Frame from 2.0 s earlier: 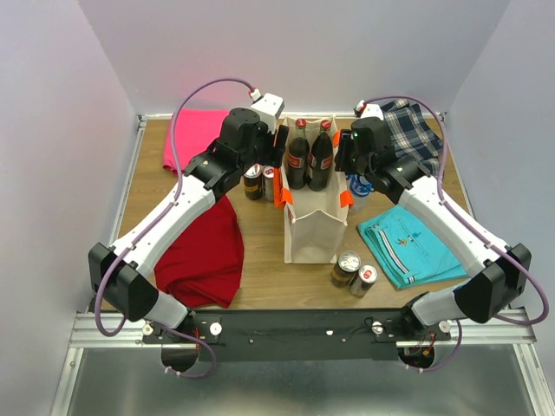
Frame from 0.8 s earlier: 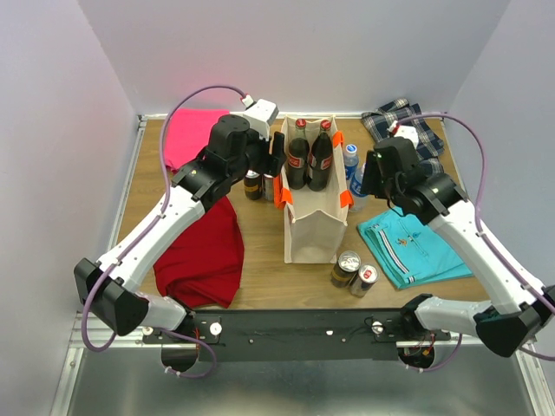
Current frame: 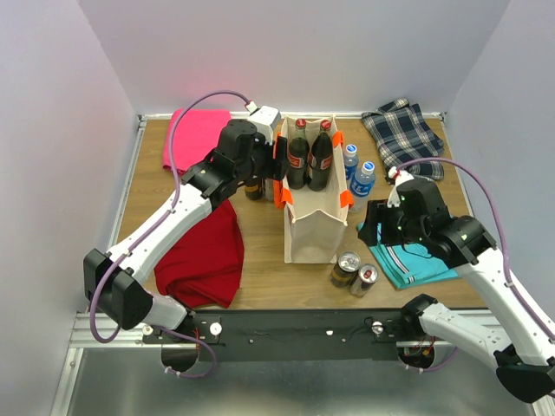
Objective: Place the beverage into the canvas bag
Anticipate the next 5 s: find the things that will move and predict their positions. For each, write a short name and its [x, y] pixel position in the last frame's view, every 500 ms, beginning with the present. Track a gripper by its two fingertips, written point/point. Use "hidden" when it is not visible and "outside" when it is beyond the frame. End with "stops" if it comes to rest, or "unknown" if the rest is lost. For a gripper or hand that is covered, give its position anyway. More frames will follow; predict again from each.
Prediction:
black and gold can: [345, 270] [345, 270] [345, 270] [345, 270] [345, 270] [345, 270] [345, 270] [346, 269] [351, 261] [353, 254] [353, 248]
robot's right gripper: [357, 234]/[381, 232] [347, 240]/[368, 238] [338, 251]/[359, 248] [333, 257]/[355, 254] [337, 254]/[362, 253] [335, 258]/[359, 255] [336, 256]/[357, 255] [336, 255]/[357, 253] [342, 248]/[364, 247] [344, 237]/[366, 238] [344, 228]/[365, 231]

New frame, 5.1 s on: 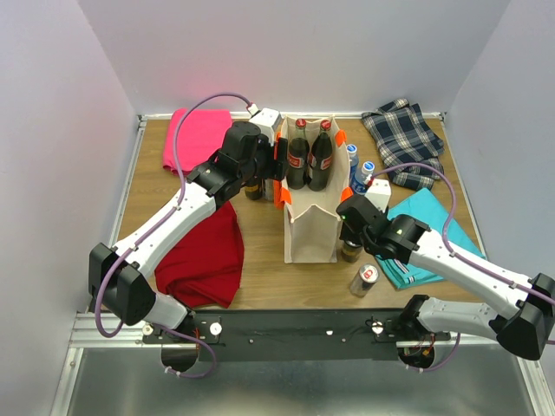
black and gold can: [353, 247] [354, 247] [355, 247] [355, 247] [355, 247] [356, 246] [359, 221] [373, 211] [381, 200] [385, 185] [374, 160]
robot's left gripper: [267, 157]/[288, 164] [267, 157]/[288, 164] [267, 157]/[288, 164] [267, 157]/[288, 164] [267, 157]/[288, 164] [267, 158]/[288, 164] [266, 156]/[287, 163] [266, 157]/[286, 163] [272, 160]/[287, 166] [276, 164]/[287, 168] [281, 167]/[281, 167]
robot's right gripper: [344, 227]/[366, 230] [345, 226]/[368, 231] [345, 226]/[373, 231] [345, 231]/[372, 235] [349, 236]/[370, 240] [350, 234]/[372, 238] [355, 210]/[378, 215] [368, 199]/[393, 205] [382, 188]/[409, 195] [383, 175]/[410, 181] [369, 152]/[397, 156]

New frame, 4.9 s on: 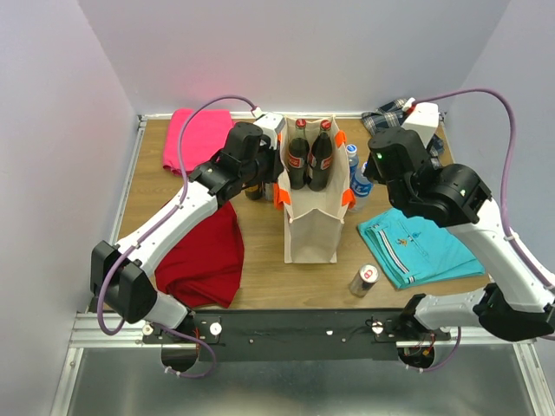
black and gold can: [377, 164] [362, 144] [335, 140] [310, 152] [309, 166] [302, 172] [298, 178] [298, 185] stops
robot's right gripper: [373, 156]/[401, 160] [357, 133]/[386, 136] [327, 128]/[355, 127] [302, 142]/[327, 139] [301, 155]/[323, 152] [291, 159]/[313, 157] [291, 165]/[312, 162] [290, 171]/[310, 169] stops

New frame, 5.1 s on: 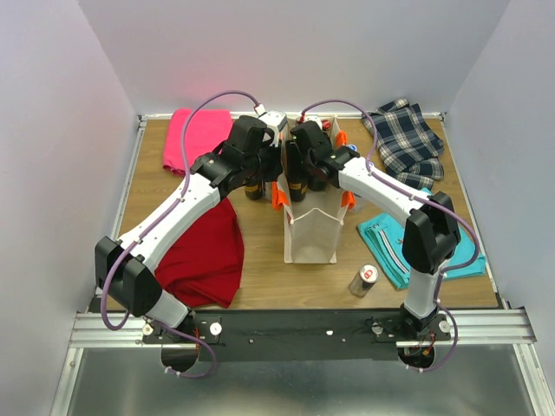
black and gold can: [298, 186] [298, 186] [298, 187] [299, 198] [300, 208] stops
robot's left gripper: [280, 169]/[282, 170] [279, 168]/[284, 170] [278, 168]/[285, 170] [278, 168]/[285, 170] [277, 167]/[285, 170] [275, 162]/[287, 167] [273, 158]/[288, 163] [268, 143]/[285, 149] [266, 146]/[283, 151] [263, 146]/[280, 151] [258, 146]/[276, 151]
robot's right gripper: [289, 170]/[309, 168] [291, 170]/[311, 168] [289, 156]/[313, 155] [288, 152]/[311, 151] [289, 149]/[313, 148] [303, 158]/[328, 157] [311, 175]/[335, 168] [305, 186]/[327, 179] [295, 195]/[316, 188] [294, 207]/[315, 200] [292, 208]/[310, 202]

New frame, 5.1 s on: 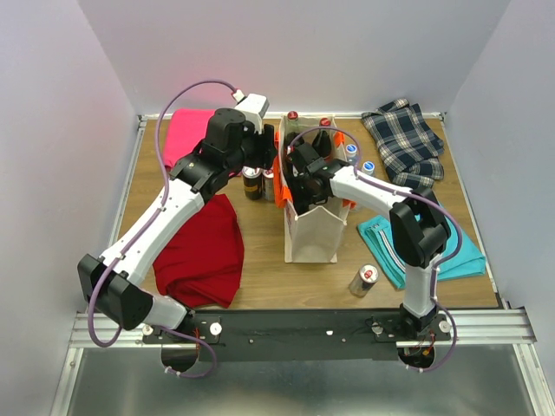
robot's left gripper: [258, 146]/[276, 151] [256, 149]/[274, 154] [256, 149]/[273, 154] [256, 150]/[273, 155] [256, 152]/[273, 157] [256, 152]/[273, 157] [262, 155]/[280, 161] [275, 162]/[291, 169] [274, 169]/[288, 175] [278, 172]/[282, 174] [279, 174]/[279, 174]
robot's right gripper: [292, 208]/[310, 202] [300, 202]/[301, 202] [300, 201]/[301, 201] [307, 200]/[307, 199] [304, 177]/[305, 177] [305, 172]/[306, 172] [302, 196]/[320, 191] [297, 207]/[322, 199] [293, 212]/[316, 205] [295, 216]/[312, 211] [295, 215]/[313, 211]

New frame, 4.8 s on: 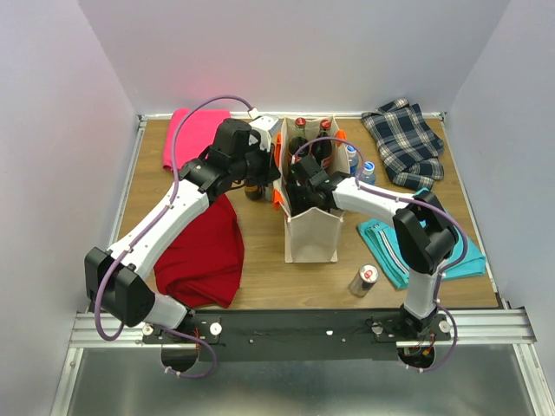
black and gold can: [300, 208] [301, 206] [302, 195] [301, 178] [305, 170] [309, 164] [312, 152] [314, 145] [327, 132] [363, 135] [398, 170]
robot's left gripper: [279, 174]/[279, 174] [280, 174]/[280, 174] [280, 174]/[280, 174] [279, 174]/[279, 174] [280, 173]/[280, 173] [279, 173]/[279, 173] [275, 168]/[280, 170] [273, 155]/[286, 160] [274, 150]/[288, 156] [278, 139]/[292, 146] [283, 139]/[297, 146]
robot's right gripper: [295, 216]/[312, 211] [299, 214]/[317, 209] [295, 187]/[314, 183] [295, 169]/[314, 165] [298, 160]/[318, 156] [303, 153]/[324, 149] [308, 142]/[330, 138] [309, 137]/[331, 134] [319, 129]/[341, 125] [360, 125]/[385, 126] [400, 153]/[424, 158]

